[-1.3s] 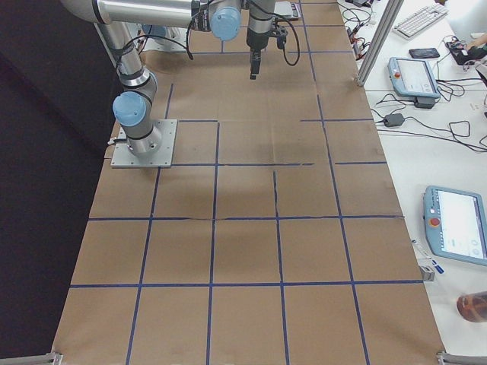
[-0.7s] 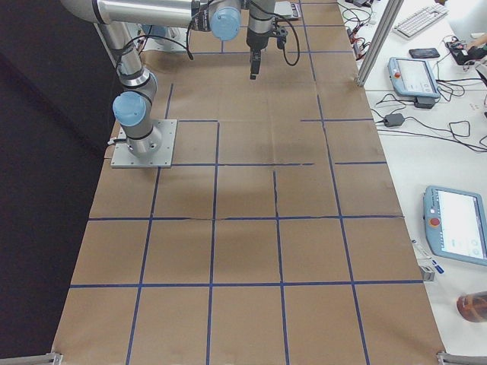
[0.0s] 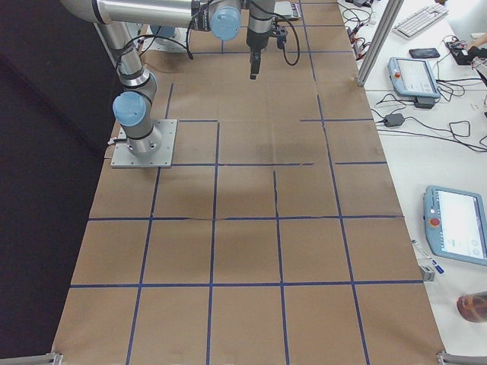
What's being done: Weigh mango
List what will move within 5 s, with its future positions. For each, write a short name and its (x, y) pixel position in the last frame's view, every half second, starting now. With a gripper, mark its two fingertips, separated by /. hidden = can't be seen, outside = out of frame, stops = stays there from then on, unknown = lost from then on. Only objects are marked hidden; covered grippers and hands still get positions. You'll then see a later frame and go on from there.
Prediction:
robot's left gripper: outside outside outside outside outside outside outside outside/(288, 1) outside/(288, 0) outside outside

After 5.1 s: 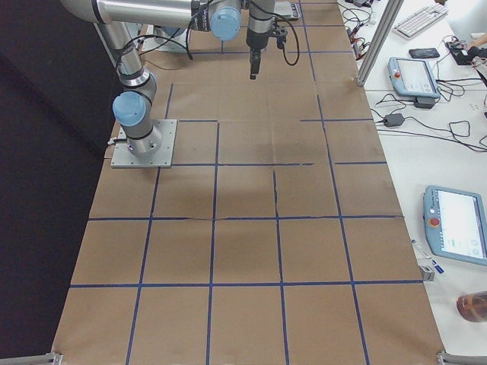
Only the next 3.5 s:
robot's left gripper: outside (285, 7)/(285, 12) (284, 9)/(284, 14) outside/(284, 5) outside outside outside outside/(263, 1)

